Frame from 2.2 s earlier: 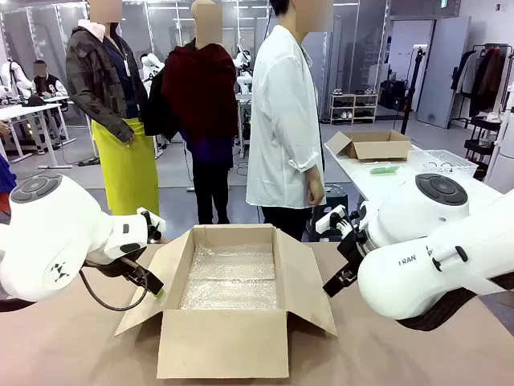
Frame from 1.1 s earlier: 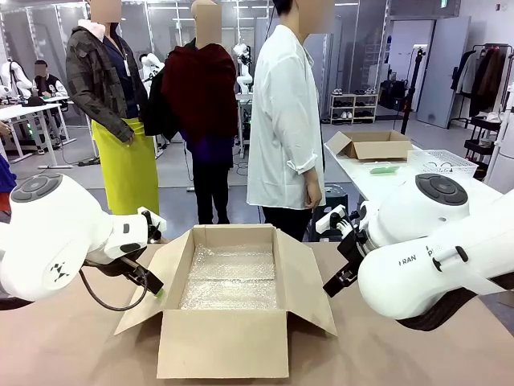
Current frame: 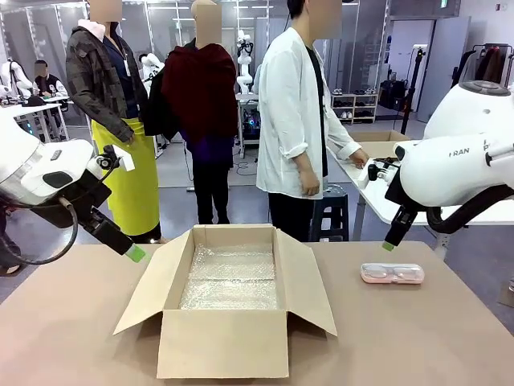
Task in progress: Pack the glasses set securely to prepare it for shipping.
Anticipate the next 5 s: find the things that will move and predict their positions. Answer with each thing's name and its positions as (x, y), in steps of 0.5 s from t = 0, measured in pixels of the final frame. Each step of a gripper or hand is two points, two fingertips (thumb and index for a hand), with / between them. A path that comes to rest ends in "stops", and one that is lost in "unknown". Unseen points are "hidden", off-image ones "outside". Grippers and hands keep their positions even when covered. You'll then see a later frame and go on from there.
pink glasses case: (392, 273) (392, 273) (392, 273) (392, 273) (392, 273) (392, 274) (384, 266) (361, 242) (339, 219) (261, 231) (241, 247)
green glasses case: (384, 169) (361, 154) (369, 148) hidden hidden hidden hidden hidden hidden hidden hidden
hand on the left: (318, 189)/(314, 195) (390, 150)/(396, 158) outside outside (408, 125)/(413, 132) (373, 119)/(377, 124) (361, 123)/(366, 128) (343, 132)/(349, 137) (326, 141)/(332, 146) outside outside
hand on the right: (359, 166)/(370, 163) (349, 156)/(359, 156) outside outside outside outside (359, 129)/(368, 131) outside outside outside outside
robot's right gripper: (400, 224)/(386, 247) (396, 224)/(387, 248) (399, 236)/(410, 256) (391, 249)/(400, 269) (385, 265)/(393, 285) (389, 275)/(395, 288) (389, 268)/(395, 281) (387, 233)/(391, 245) (335, 217)/(336, 229) (257, 226)/(253, 239) (239, 241)/(234, 253)

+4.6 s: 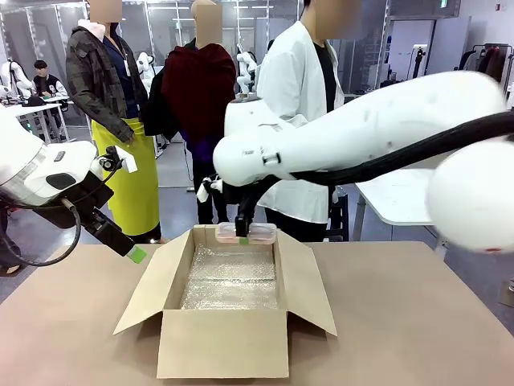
pink glasses case: (246, 233) (240, 250) (239, 261) stops
hand on the left: outside (354, 131)/(361, 135) (362, 134)/(371, 138) (346, 139)/(355, 145) (312, 154)/(319, 161) outside outside (259, 219)/(255, 228) (261, 220)/(256, 229) (264, 220)/(258, 230) (265, 220)/(259, 229)
hand on the right: outside outside (391, 134)/(404, 138) outside outside outside (346, 208)/(362, 213) (339, 209)/(362, 217) (337, 202)/(368, 213) outside outside
robot's right gripper: (250, 230)/(245, 243) (239, 245)/(234, 257) (242, 258)/(237, 273) (240, 252)/(235, 271) (240, 247)/(234, 266) (240, 249)/(235, 268) (240, 249)/(235, 268) (246, 221)/(238, 240) (273, 205)/(257, 221) (304, 215)/(280, 228) (363, 231)/(331, 232)

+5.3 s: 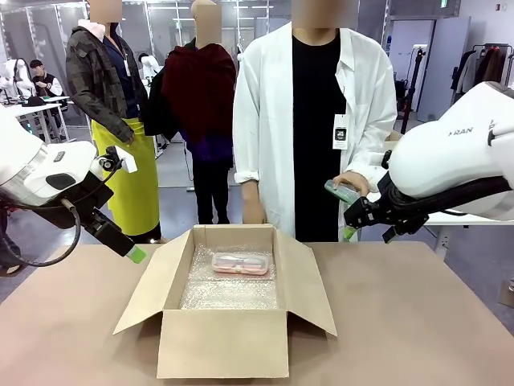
green glasses case: (343, 193) (341, 192) (339, 191) (338, 191) (337, 191) (336, 191) (334, 191) stops
hand on the right: (334, 187)/(362, 196) (333, 184)/(359, 198) (332, 182)/(355, 199) (332, 181)/(353, 201) (331, 181)/(352, 201) (329, 181)/(350, 201) (327, 182)/(348, 202) stops

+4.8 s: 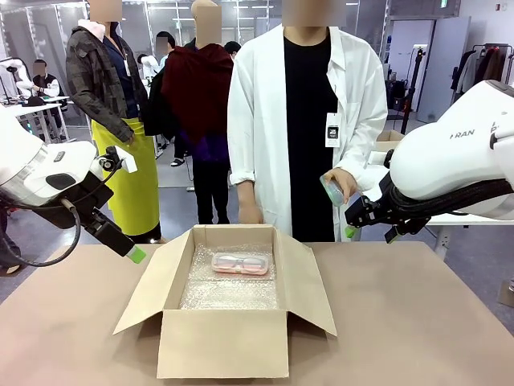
green glasses case: (332, 191) (332, 191) (332, 191) (331, 191) (330, 192) (334, 194) (342, 198) (353, 206) (371, 236) (388, 267) (392, 273)
hand on the right: (325, 181)/(345, 202) (325, 181)/(345, 201) (324, 181)/(345, 201) (324, 182)/(345, 200) (324, 183)/(343, 200) (327, 185)/(347, 200) (337, 188)/(358, 201) (347, 197)/(370, 207) (361, 229)/(388, 239) (375, 261)/(405, 270) (361, 228)/(380, 236)

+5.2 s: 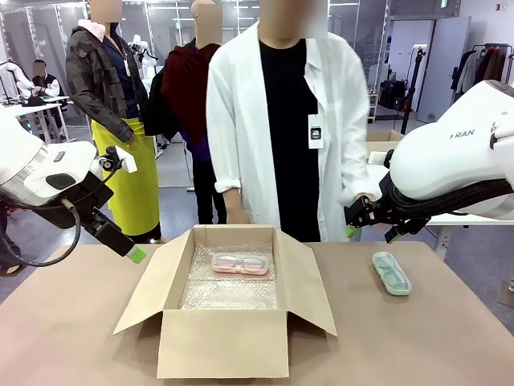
green glasses case: (392, 273) (392, 273) (392, 273) (392, 273) (392, 273) (392, 273) (392, 273) (392, 273) (393, 273) (395, 273) (397, 259)
loose bubble wrap sheet: (382, 180) (382, 180) (382, 180) (380, 179) (370, 171) (375, 155) (387, 171) (388, 183) (387, 183) (381, 177) (376, 158)
hand on the left: (249, 222)/(243, 232) (239, 226)/(233, 236) (255, 224)/(249, 234) (284, 218)/(278, 227) (350, 195)/(347, 207) (389, 167)/(389, 179) (402, 177)/(401, 190) (405, 188)/(401, 201) (405, 187)/(402, 200) (398, 180)/(394, 191) (395, 160)/(391, 170)
hand on the right: (353, 207)/(365, 216) (325, 192)/(331, 194) (356, 186)/(370, 183) (356, 186)/(374, 185) (352, 155)/(361, 157) (356, 137)/(367, 134) (387, 156)/(396, 153) (388, 166)/(394, 163) outside outside outside
robot's right gripper: (385, 241)/(348, 234) (385, 241)/(348, 234) (386, 241)/(348, 234) (432, 233)/(389, 232) (422, 245)/(382, 244) (416, 267)/(380, 265) (414, 273)/(379, 270) (415, 276)/(380, 273) (410, 283)/(381, 280) (400, 281)/(388, 280) (405, 269)/(382, 268)

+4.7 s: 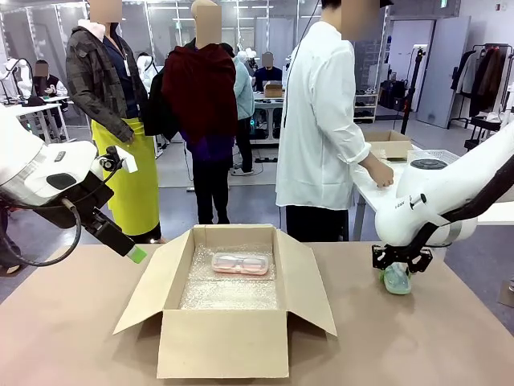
green glasses case: (395, 273) (398, 250) (371, 237) (290, 236) (242, 253) (229, 276) (233, 293) (235, 298) stops
loose bubble wrap sheet: (377, 174) (376, 148) (376, 150) (393, 157) (398, 165) (390, 130) (384, 94) hidden hidden hidden hidden
hand on the left: (393, 176)/(389, 186) (396, 150)/(392, 159) outside outside outside (377, 101)/(384, 104) (385, 79)/(391, 80) outside outside outside outside
robot's right gripper: (401, 281)/(386, 279) (407, 254)/(384, 254) (388, 242)/(370, 249) (304, 228)/(297, 241) (242, 246)/(234, 262) (239, 276)/(232, 292) (243, 290)/(235, 305) (243, 288)/(233, 309) (242, 280)/(231, 302) stops

